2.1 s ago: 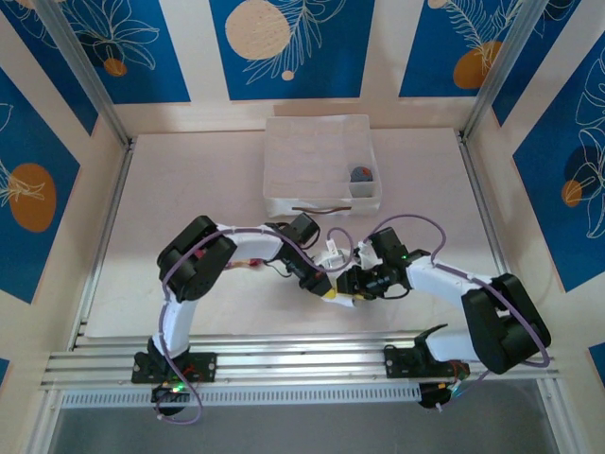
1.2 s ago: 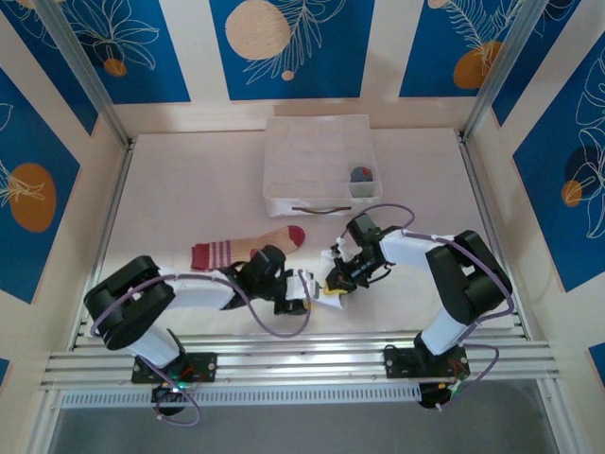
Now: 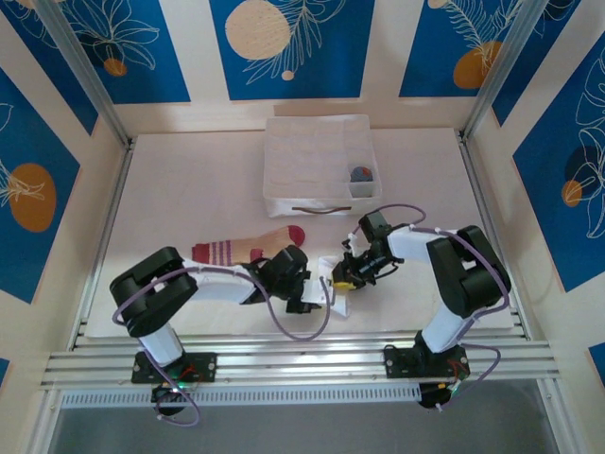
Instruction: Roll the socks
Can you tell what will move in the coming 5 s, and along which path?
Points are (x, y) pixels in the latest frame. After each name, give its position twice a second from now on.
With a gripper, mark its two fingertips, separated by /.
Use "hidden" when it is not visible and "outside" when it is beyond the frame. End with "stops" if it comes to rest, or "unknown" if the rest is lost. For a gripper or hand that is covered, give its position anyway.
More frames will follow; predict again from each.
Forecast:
robot's left gripper: (325, 302)/(324, 302) (324, 296)/(325, 297) (325, 294)/(325, 295) (311, 286)/(312, 296) (316, 288)/(315, 302) (324, 295)/(324, 295) (323, 295)/(323, 295) (319, 286)/(319, 286) (318, 283)/(319, 283) (306, 279)/(307, 292) (317, 284)/(316, 300)
robot's right gripper: (332, 284)/(337, 286) (337, 278)/(343, 280) (335, 288)/(340, 290) (331, 286)/(332, 287) (328, 287)/(329, 287) (326, 286)/(333, 287) (333, 274)/(341, 276) (320, 279)/(329, 281) (325, 279)/(326, 279) stops

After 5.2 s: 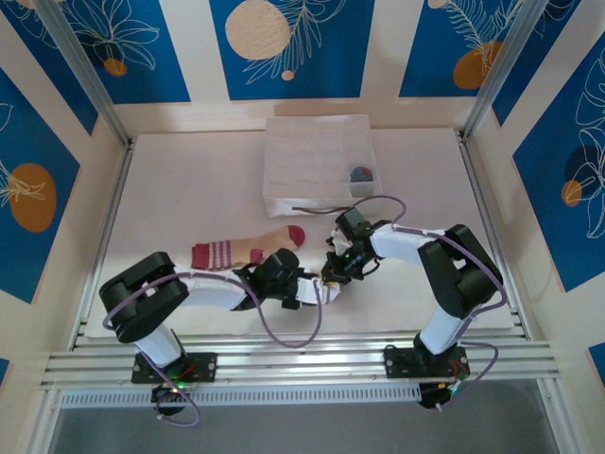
robot's left gripper: (320, 285)/(319, 296) (320, 291)/(320, 292) (319, 286)/(319, 286) (318, 278)/(318, 278) (305, 271)/(307, 280) (310, 278)/(309, 294) (320, 279)/(320, 280) (324, 284)/(324, 284) stops
robot's right gripper: (324, 283)/(326, 284) (332, 272)/(342, 274) (323, 275)/(332, 276) (324, 276)/(328, 277) (325, 274)/(327, 275) (324, 274)/(327, 275) (326, 271)/(336, 274) (344, 266)/(351, 267) (333, 272)/(342, 266) (328, 297)/(334, 282) (333, 296)/(337, 279)

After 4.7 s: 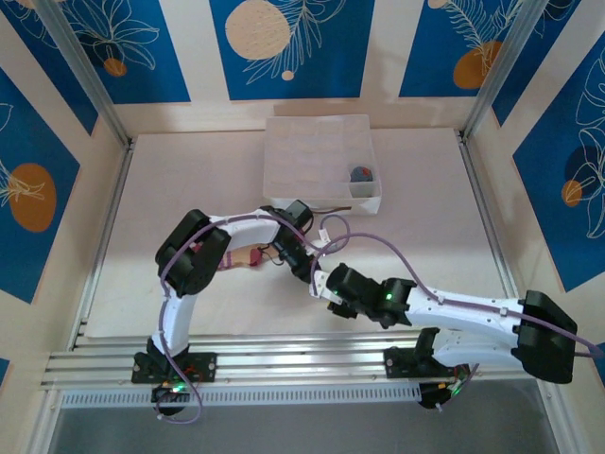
white sock: (327, 281) hidden hidden hidden hidden (313, 287) (312, 280) (307, 274) (303, 267) (300, 260) (303, 248)
robot's left gripper: (323, 286)/(323, 286) (322, 289)/(322, 289) (322, 290)/(322, 290) (318, 289)/(318, 290) (302, 275)/(305, 279) (290, 260)/(294, 271) (285, 256)/(289, 273) (294, 247)/(297, 266) (299, 252)/(296, 274) (296, 264)/(296, 265) (300, 251)/(300, 253)
robot's right gripper: (333, 297)/(339, 281) (329, 295)/(333, 277) (327, 296)/(328, 278) (326, 288)/(326, 287) (322, 294)/(323, 289) (320, 296)/(321, 292) (312, 271)/(315, 268) (302, 252)/(303, 250) (300, 267)/(300, 264) (300, 269)/(299, 267) (302, 261)/(308, 245)

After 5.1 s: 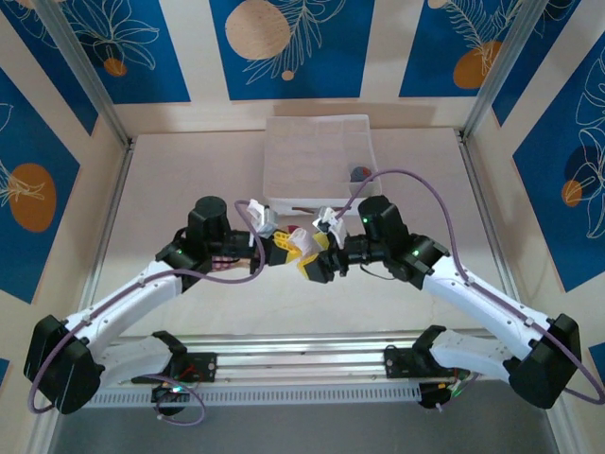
white sock: (304, 245) (298, 236) (297, 232) (297, 230) (300, 216) (309, 192) (319, 169) (317, 167) (309, 172) stops
robot's left gripper: (299, 249)/(300, 250) (298, 240)/(299, 241) (298, 231)/(300, 248) (303, 231)/(301, 246) (300, 229)/(300, 231) (303, 184)/(304, 185) (320, 162)/(321, 163) (319, 158)/(320, 159) (310, 173)/(311, 174) (306, 166)/(307, 167) (305, 170)/(314, 182)
robot's right gripper: (299, 266)/(307, 247) (290, 255)/(294, 249) (287, 253)/(289, 247) (282, 259)/(282, 254) (283, 252)/(286, 237) (331, 203)/(347, 198) (360, 176)/(377, 180) stops

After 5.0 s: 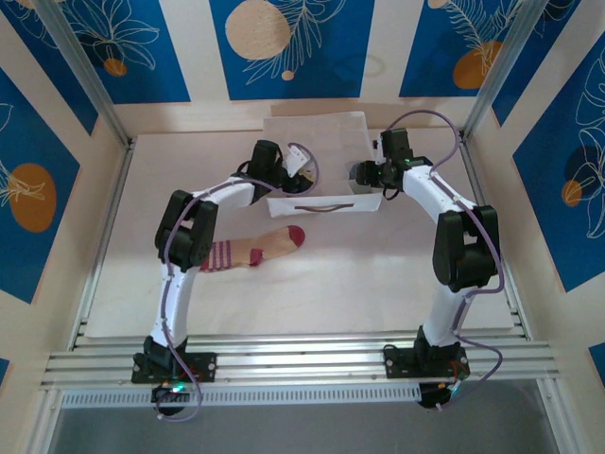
tan and red striped sock: (249, 251) (249, 251) (249, 251) (251, 252) (270, 259) (286, 267) (287, 267) (287, 267) (299, 267) (311, 267) (313, 267)
robot's left gripper: (305, 172)/(313, 182) (296, 152)/(315, 172) (245, 154)/(274, 166) (226, 231)/(234, 232) (256, 263)/(260, 263) (224, 257)/(241, 253) (194, 274)/(213, 266) (190, 284)/(209, 274) (201, 272)/(216, 264) (251, 264)/(262, 271) (278, 277)/(283, 295)
robot's right gripper: (363, 176)/(379, 178) (361, 176)/(377, 177) (345, 179)/(362, 179) (313, 237)/(329, 234) (326, 258)/(342, 255) (271, 283)/(286, 273) (236, 297)/(251, 283) (233, 298)/(247, 285) (268, 299)/(270, 296) (295, 290)/(296, 289) (298, 294)/(299, 294)

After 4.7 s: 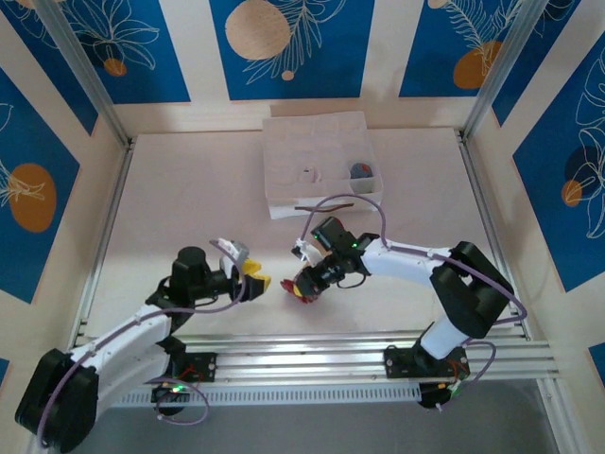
tan and red striped sock: (313, 267) (314, 267) (314, 269) (314, 273) (314, 274) (315, 274) (316, 274) (317, 274) (317, 275) (324, 273) (328, 272)
robot's left gripper: (261, 267)/(270, 278) (280, 278)/(285, 296) (290, 286)/(290, 286) (293, 299)/(293, 299) (295, 301)/(295, 301) (298, 299)/(298, 299) (292, 287)/(294, 296) (294, 293)/(294, 310) (300, 301)/(298, 314) (313, 309)/(313, 310) (320, 309)/(320, 309)
robot's right gripper: (297, 291)/(298, 291) (298, 294)/(298, 294) (297, 295)/(300, 293) (307, 299)/(316, 294) (309, 302)/(319, 298) (311, 303)/(319, 299) (310, 303)/(317, 301) (311, 303)/(317, 301) (311, 302)/(317, 301) (325, 298)/(331, 297) (322, 302)/(331, 302)

